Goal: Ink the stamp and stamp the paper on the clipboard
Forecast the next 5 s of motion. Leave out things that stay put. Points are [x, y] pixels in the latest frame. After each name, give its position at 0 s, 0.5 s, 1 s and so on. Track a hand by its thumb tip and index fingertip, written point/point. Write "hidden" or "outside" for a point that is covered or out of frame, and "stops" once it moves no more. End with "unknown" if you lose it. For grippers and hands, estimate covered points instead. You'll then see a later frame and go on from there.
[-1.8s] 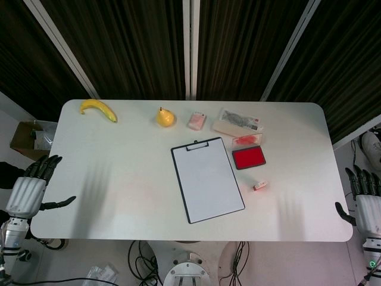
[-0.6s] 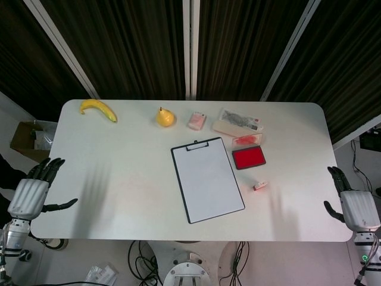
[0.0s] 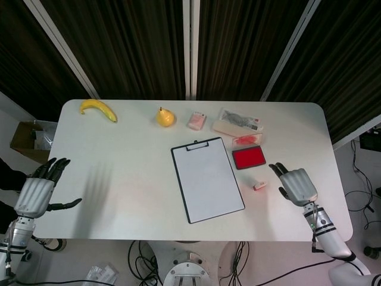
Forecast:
small white and red stamp: [260, 185] [260, 185] [260, 185] [260, 185] [260, 185] [260, 183] [261, 173] [260, 159] [256, 156] [255, 155] [254, 153]
right robot hand: [280, 188]/[269, 165] [267, 188]/[258, 171] [263, 188]/[256, 176] [261, 188]/[256, 179] [261, 187]/[257, 181] [261, 185]/[258, 179] [262, 175]/[260, 169] [260, 161]/[258, 154] [256, 159]/[253, 151] [255, 158]/[252, 151] [253, 156]/[251, 149]

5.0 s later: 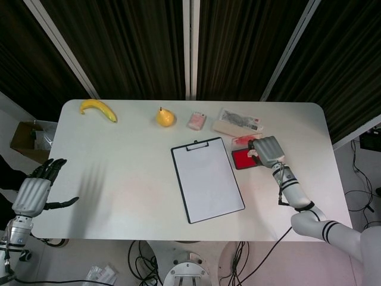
small white and red stamp: [254, 153] [230, 152] [210, 154] [194, 157] [192, 157] [192, 157] [192, 157] [189, 155] [205, 156] [242, 169] [255, 182]
left robot hand: [79, 198]/[67, 160] [77, 199]/[65, 161] [73, 200]/[61, 162] [70, 201]/[57, 163] [66, 201]/[54, 163] [65, 201]/[53, 164] [65, 201]/[52, 164] [68, 202]/[56, 164] [73, 203]/[61, 165] [78, 205]/[68, 166] [80, 205]/[70, 167]
right robot hand: [253, 156]/[251, 149] [230, 155]/[227, 148] [209, 156]/[205, 149] [193, 159]/[189, 152] [191, 160]/[188, 153] [191, 160]/[188, 153] [191, 160]/[188, 153] [188, 158]/[184, 150] [204, 160]/[200, 152] [241, 172]/[238, 165] [255, 185]/[252, 178]

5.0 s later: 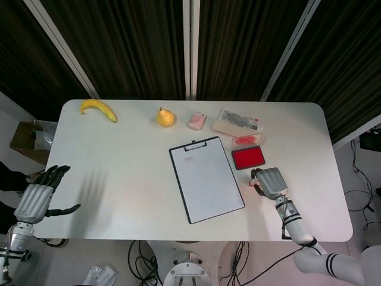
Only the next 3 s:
left robot hand: [80, 205]/[70, 167] [80, 205]/[70, 167] [80, 204]/[70, 167] [80, 204]/[70, 167] [80, 205]/[69, 167] [75, 203]/[63, 164] [67, 197]/[52, 157]
right robot hand: [255, 185]/[252, 178] [254, 186]/[252, 179] [255, 184]/[249, 176] [256, 184]/[250, 176] [259, 184]/[252, 174] [296, 179]/[293, 158] [337, 183]/[341, 152]

